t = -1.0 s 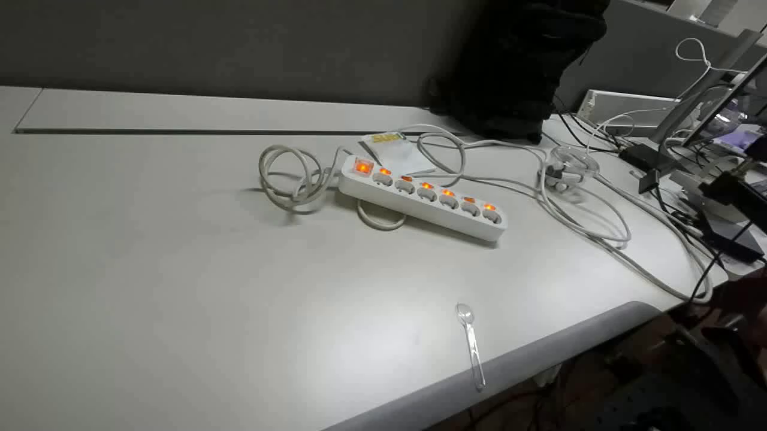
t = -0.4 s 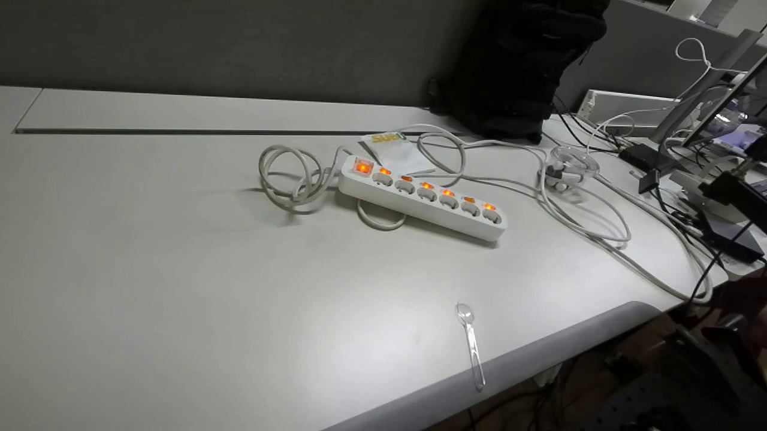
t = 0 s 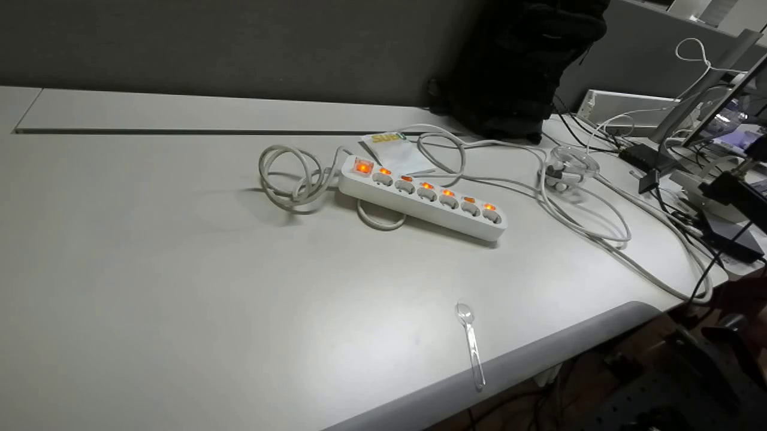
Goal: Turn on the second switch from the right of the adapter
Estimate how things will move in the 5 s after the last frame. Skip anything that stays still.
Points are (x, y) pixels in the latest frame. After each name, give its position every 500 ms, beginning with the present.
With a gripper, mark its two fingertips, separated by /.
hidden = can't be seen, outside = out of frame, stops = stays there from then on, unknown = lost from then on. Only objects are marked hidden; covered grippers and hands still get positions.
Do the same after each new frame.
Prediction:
black two-finger robot gripper: outside outside outside (501, 36)/(574, 54) (504, 88)/(542, 99) (514, 120)/(525, 124) (513, 137)/(519, 140) (508, 154)/(514, 156) (503, 178)/(509, 181) (497, 191)/(502, 193) (488, 191)/(493, 192)

